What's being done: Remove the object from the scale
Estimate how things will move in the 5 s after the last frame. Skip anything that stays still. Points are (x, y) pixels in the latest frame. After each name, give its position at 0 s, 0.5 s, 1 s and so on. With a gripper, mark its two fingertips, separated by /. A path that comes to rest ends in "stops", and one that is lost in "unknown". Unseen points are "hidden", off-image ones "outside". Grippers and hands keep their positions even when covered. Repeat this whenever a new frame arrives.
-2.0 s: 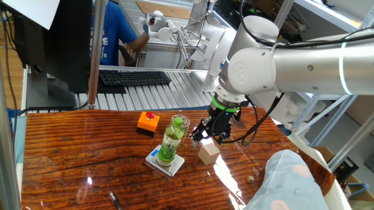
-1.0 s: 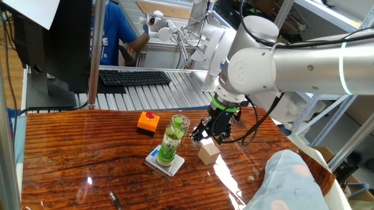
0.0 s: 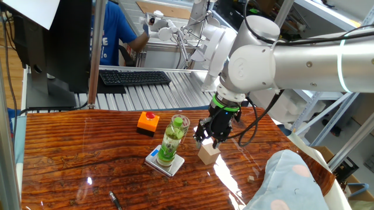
gripper: (196, 146)/(215, 147) (202, 148)/(207, 149) (205, 148)/(205, 148) (205, 148)/(205, 148) (205, 148)/(205, 148) (205, 148)/(205, 148) (205, 148)/(205, 148) (205, 148)/(205, 148) (204, 142)/(204, 142) (201, 127)/(201, 127) (201, 121)/(201, 121)

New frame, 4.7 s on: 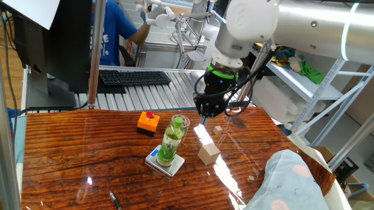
gripper: (202, 123)/(202, 123) (199, 120)/(199, 120) (194, 121)/(194, 122) (186, 118)/(191, 120) (182, 117)/(188, 118) (180, 117)/(185, 119) (179, 116)/(188, 120) (178, 116)/(189, 120) (175, 114)/(191, 120) (176, 115)/(190, 120) (181, 117)/(184, 119)

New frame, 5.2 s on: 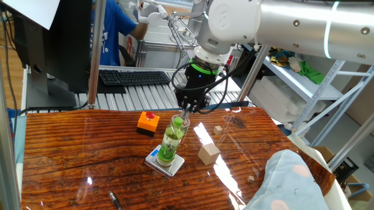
gripper: (182, 118)/(183, 118) (179, 118)/(184, 120) (175, 117)/(185, 122) (176, 112)/(185, 117) (175, 112)/(185, 117) (175, 113)/(184, 117) (177, 114)/(182, 116) stops

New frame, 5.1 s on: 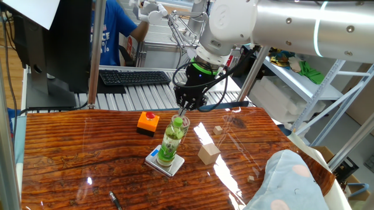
gripper: (180, 115)/(180, 115) (180, 115)/(180, 115) (180, 115)/(180, 115) (180, 115)/(180, 115) (179, 115)/(179, 115) (178, 115)/(178, 115) (176, 115)/(176, 115) (175, 114)/(179, 116) (174, 114)/(180, 117) (172, 117)/(182, 122) (173, 117)/(183, 122)

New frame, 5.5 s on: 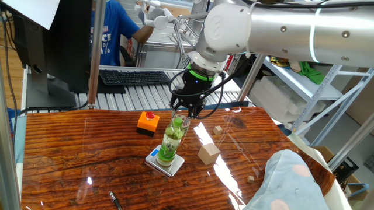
green tea bottle: (170, 143) (170, 143) (170, 143) (170, 143) (170, 143) (169, 143) (170, 143) (174, 142) (181, 142) (188, 143) (195, 147)
gripper: (173, 118)/(183, 122) (172, 118)/(182, 123) (172, 119)/(181, 124) (171, 119)/(181, 124) (172, 120)/(181, 124) (173, 120)/(180, 123) (173, 120)/(180, 123) (177, 119)/(184, 122) (186, 118)/(193, 121) (195, 122)/(202, 124) (203, 126)/(210, 128)

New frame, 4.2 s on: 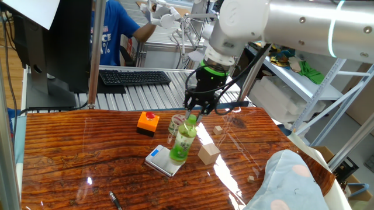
green tea bottle: (183, 141) (190, 145) (197, 149) (196, 156) (193, 165) (192, 175) (185, 183) (181, 185) (180, 186) stops
gripper: (186, 118)/(193, 121) (196, 123)/(203, 124) (203, 126)/(210, 128) (203, 128)/(210, 130) (200, 136)/(208, 138) (198, 147)/(206, 149) (193, 159)/(201, 161) (185, 162)/(193, 164) (185, 163)/(193, 165) (184, 163)/(192, 166) (181, 163)/(193, 167)

